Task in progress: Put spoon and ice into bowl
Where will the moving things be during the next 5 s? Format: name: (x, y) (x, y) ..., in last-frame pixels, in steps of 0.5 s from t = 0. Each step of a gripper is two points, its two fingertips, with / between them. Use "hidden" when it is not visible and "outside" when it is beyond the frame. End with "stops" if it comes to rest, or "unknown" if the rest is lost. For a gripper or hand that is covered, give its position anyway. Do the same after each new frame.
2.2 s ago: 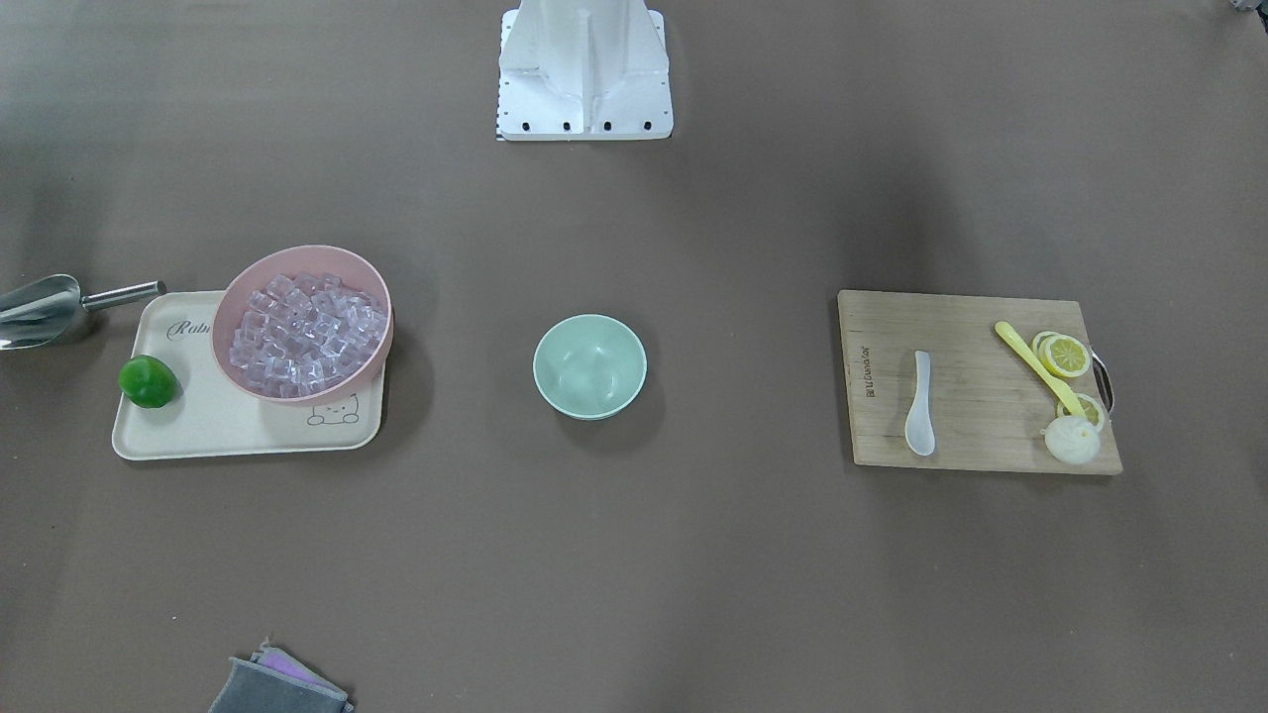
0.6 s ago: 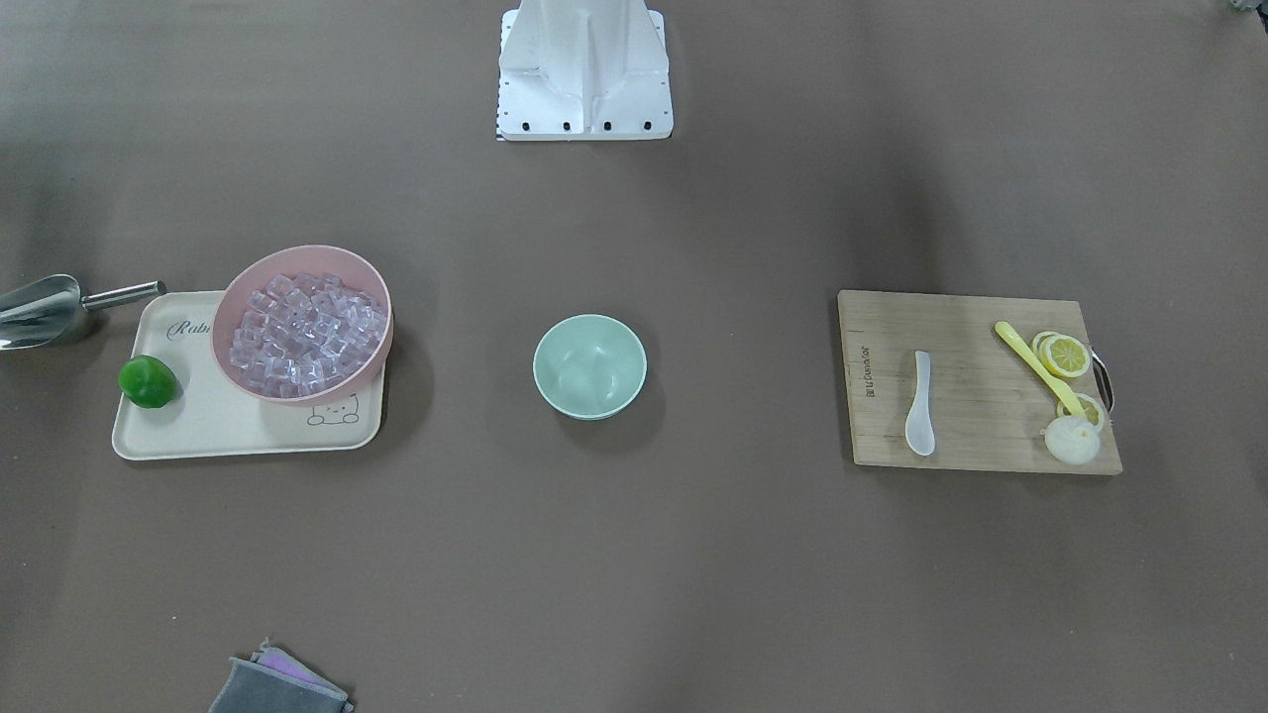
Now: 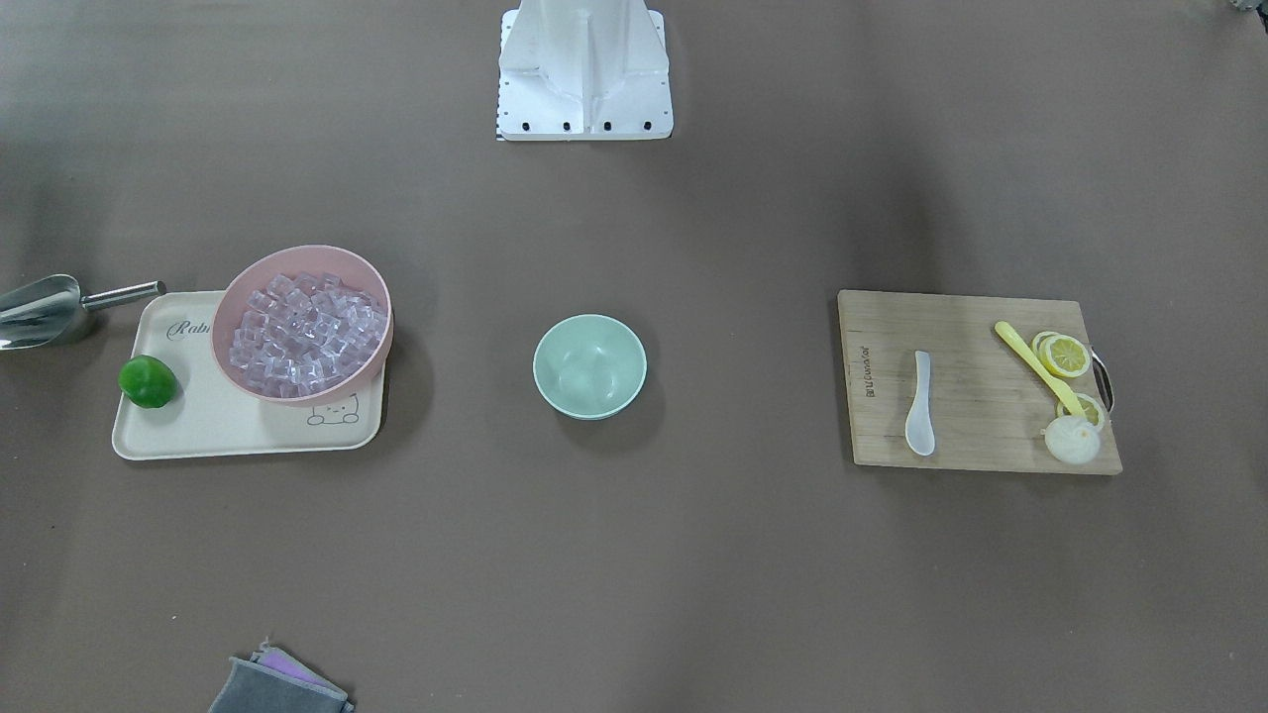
white ceramic spoon: (919, 406) (919, 406) (919, 406) (919, 406) (919, 406) (919, 406) (919, 406) (919, 406) (916, 398) (913, 388) (896, 384)
robot's left gripper: outside outside outside outside (1200, 377)/(1116, 353) (1081, 395)/(1005, 375) (978, 397)/(908, 380) (947, 405)/(898, 391) (930, 401)/(899, 392) (916, 386)/(905, 383) (890, 365)/(877, 361)
robot's right gripper: outside outside outside outside outside outside (20, 366)/outside (55, 367)/outside (60, 367)/outside (71, 361)/outside (164, 346)/(77, 359)

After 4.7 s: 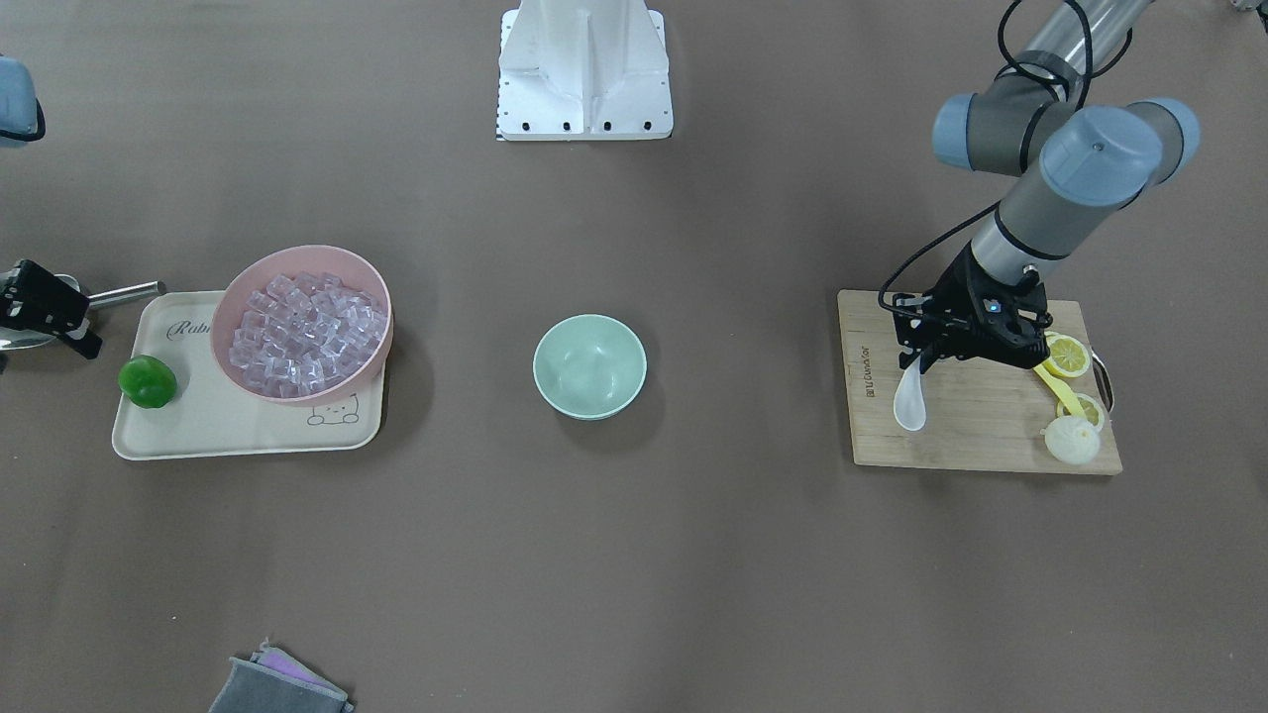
white ceramic spoon: (911, 384) (885, 384) (866, 385) (860, 388) (852, 395) (848, 399) (848, 400) (849, 400) (820, 392) (761, 377) (666, 348)
clear ice cube: (321, 329) (321, 329) (321, 329) (321, 329) (321, 329) (321, 329) (321, 329) (321, 329) (326, 323) (336, 313) (373, 315)
robot's left gripper: (912, 371)/(899, 368) (876, 365)/(863, 362) (865, 366)/(852, 363) (857, 374)/(844, 371) (852, 378)/(838, 375) (850, 378)/(836, 375) (852, 381)/(838, 377) (853, 381)/(839, 378) (852, 380)/(839, 377) (810, 370)/(796, 367) (669, 330)/(656, 326)
robot's right gripper: (93, 355)/(3, 371) (231, 330)/(146, 342) (313, 316)/(234, 325) (338, 320)/(276, 324) (345, 330)/(292, 332) (341, 334)/(293, 335) (341, 333)/(297, 334) (343, 333)/(303, 333) (333, 333)/(314, 333) (333, 319)/(313, 320) (389, 318)/(368, 320)

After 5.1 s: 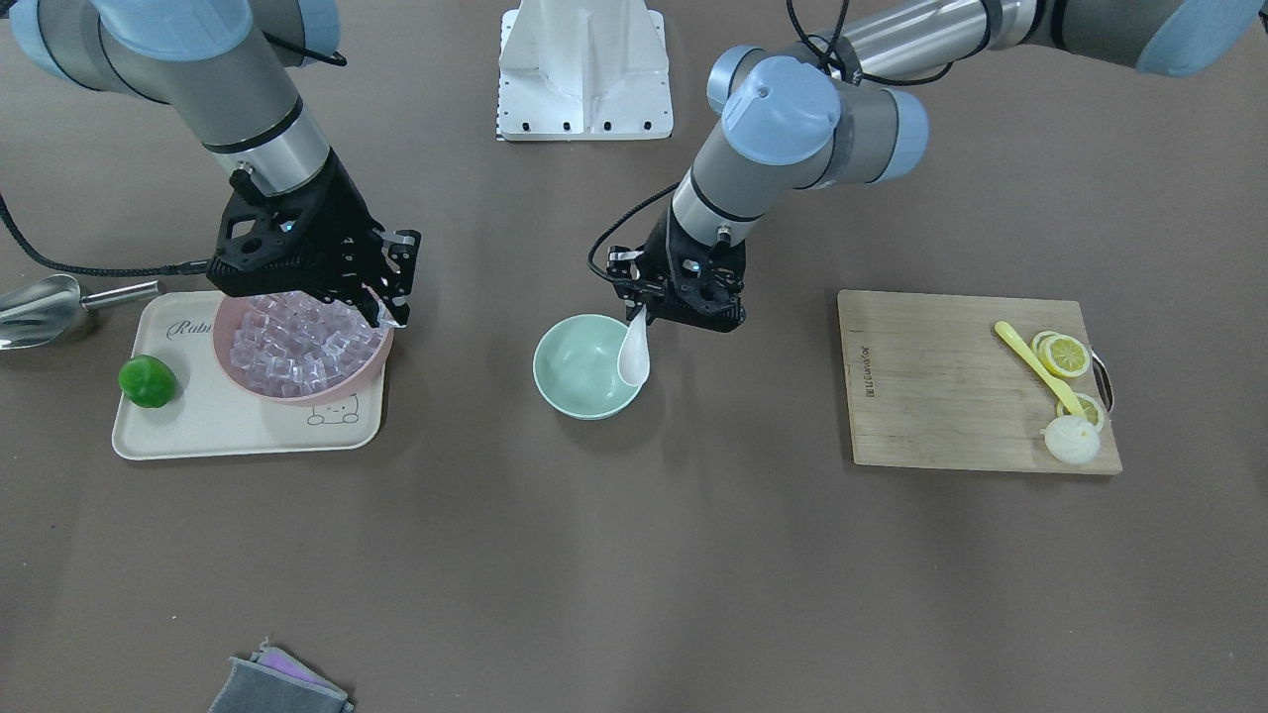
white ceramic spoon: (636, 339) (617, 345) (598, 351) stops
clear ice cube: (386, 317) (453, 314) (520, 312) (563, 329) (583, 365) (602, 400) stops
robot's left gripper: (645, 323)/(632, 320) (611, 310)/(584, 304) (702, 368)/(629, 353) (845, 389)/(768, 367) (865, 387)/(788, 365) (909, 382)/(831, 361) (1128, 352)/(1040, 329) outside/(1243, 294) outside outside outside
robot's right gripper: (403, 324)/(381, 326) (442, 335)/(420, 338) (515, 313)/(495, 316) (585, 340)/(565, 343) (613, 334)/(559, 343) (540, 303)/(457, 310) (293, 305)/(196, 315) (19, 285)/outside outside outside outside

